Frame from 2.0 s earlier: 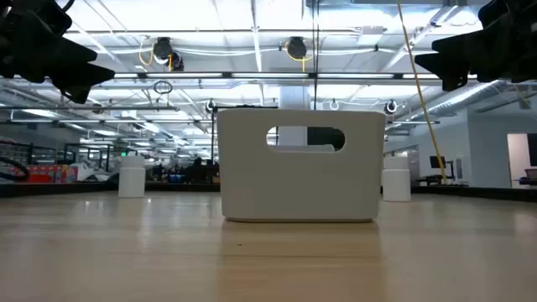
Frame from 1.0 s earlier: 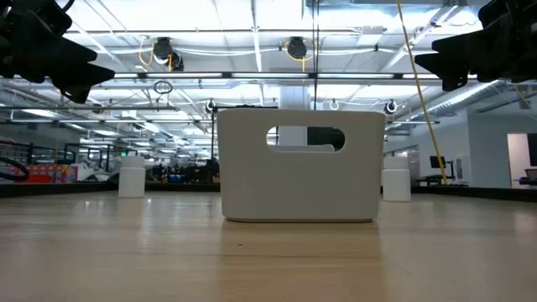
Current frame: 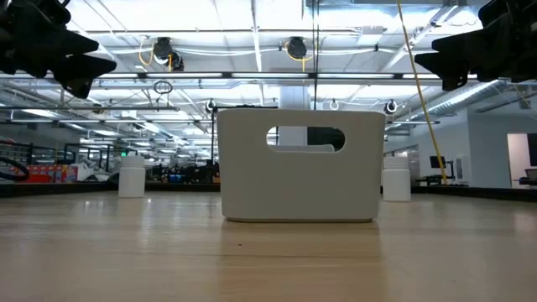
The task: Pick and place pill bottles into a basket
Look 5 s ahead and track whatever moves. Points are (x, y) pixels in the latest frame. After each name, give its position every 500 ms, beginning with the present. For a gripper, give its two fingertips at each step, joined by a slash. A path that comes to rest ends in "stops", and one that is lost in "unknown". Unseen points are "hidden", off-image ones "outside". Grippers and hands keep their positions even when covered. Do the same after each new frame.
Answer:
robot's left gripper: (116, 65)/(98, 47) (117, 8)/outside outside (133, 15)/outside (136, 15)/outside (135, 11)/outside (135, 14)/outside (136, 17)/outside stops
robot's right gripper: (430, 47)/(414, 60) (422, 28)/(411, 51) (430, 18)/(411, 49) outside/(385, 15) outside outside outside outside outside outside (534, 68)/(509, 87)

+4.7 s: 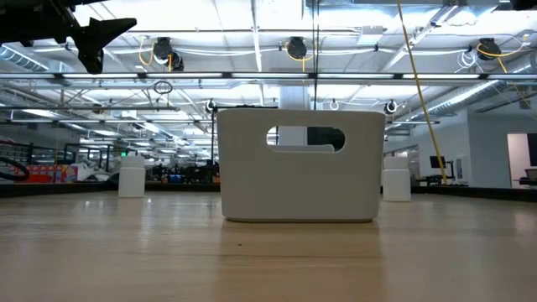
white pill bottle: hidden hidden (308, 91) (308, 108) (309, 136) (309, 165) (308, 177) stops
robot's right gripper: outside (436, 41)/(427, 58) (326, 51)/(327, 63) (297, 96)/(300, 103) (305, 135)/(307, 138) (309, 158)/(311, 160) (304, 157)/(307, 161) (304, 138)/(306, 143) (349, 92)/(353, 96) (374, 124)/(386, 124) (396, 152)/(406, 152)

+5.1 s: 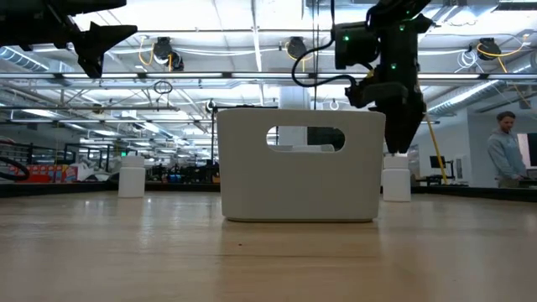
white pill bottle: (396, 179) (397, 179) (397, 179) (395, 177) (386, 171) (377, 165) (348, 122) (341, 73) (334, 120) (327, 159) (322, 167)
robot's right gripper: (394, 152)/(404, 152) (393, 160)/(403, 159) (394, 162)/(404, 163) (398, 168)/(405, 168) (393, 167)/(399, 168) (377, 152)/(382, 156) (354, 107)/(358, 115) (350, 57)/(350, 72) (343, 96)/(341, 107) (342, 148)/(339, 153) (339, 150)/(335, 157)

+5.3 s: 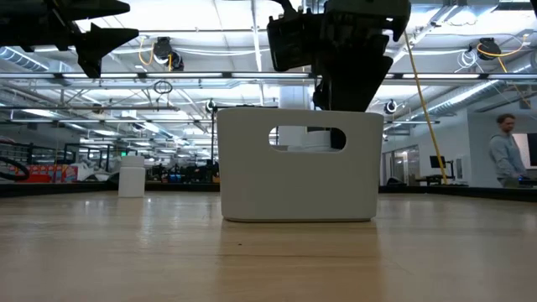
robot's left gripper: (139, 31)/(129, 7) (139, 32)/(129, 8) (139, 33)/(131, 9) (139, 38)/(131, 15) (140, 41)/(132, 18) (140, 42)/(132, 19) (140, 43)/(132, 20) (140, 44)/(132, 21) (140, 44)/(132, 21) (140, 45)/(132, 23) (140, 49)/(132, 26)
robot's right gripper: (338, 150)/(334, 157) (335, 105)/(332, 119) (279, 79)/(286, 91) (263, 106)/(277, 119) (266, 138)/(281, 145) (267, 151)/(282, 156) (266, 153)/(281, 159) (269, 162)/(283, 167) (270, 162)/(281, 166) (271, 163)/(279, 165) (270, 123)/(277, 128)

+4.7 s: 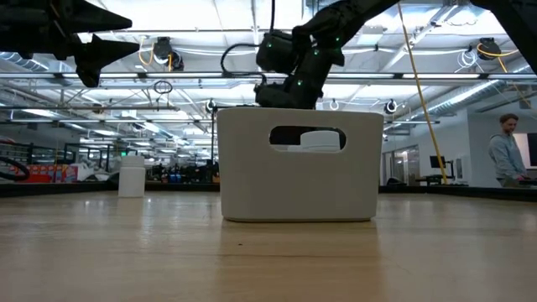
white pill bottle: hidden (278, 114) (278, 84) (263, 132) hidden hidden hidden hidden hidden hidden hidden
robot's left gripper: (140, 46)/(132, 24) (140, 48)/(132, 26) (140, 49)/(133, 27) (140, 50)/(134, 28) (140, 51)/(134, 29) (140, 51)/(134, 29) (140, 51)/(134, 29) (140, 53)/(134, 32) (140, 54)/(134, 32) (149, 51)/(141, 26) outside
robot's right gripper: (271, 156)/(278, 159) (278, 95)/(284, 101) (280, 62)/(283, 74) (262, 108)/(267, 115) (256, 137)/(261, 143) (255, 156)/(260, 162) (258, 157)/(263, 163) (254, 140)/(259, 148) (251, 85)/(255, 98) outside/(270, 8) outside

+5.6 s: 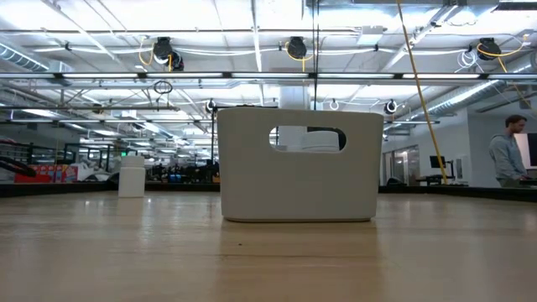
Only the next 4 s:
white pill bottle: hidden hidden hidden hidden hidden hidden hidden (51, 130) (171, 61)
robot's left gripper: outside (1, 57)/outside outside outside outside outside outside (59, 122)/(53, 109) (172, 60)/(178, 36)

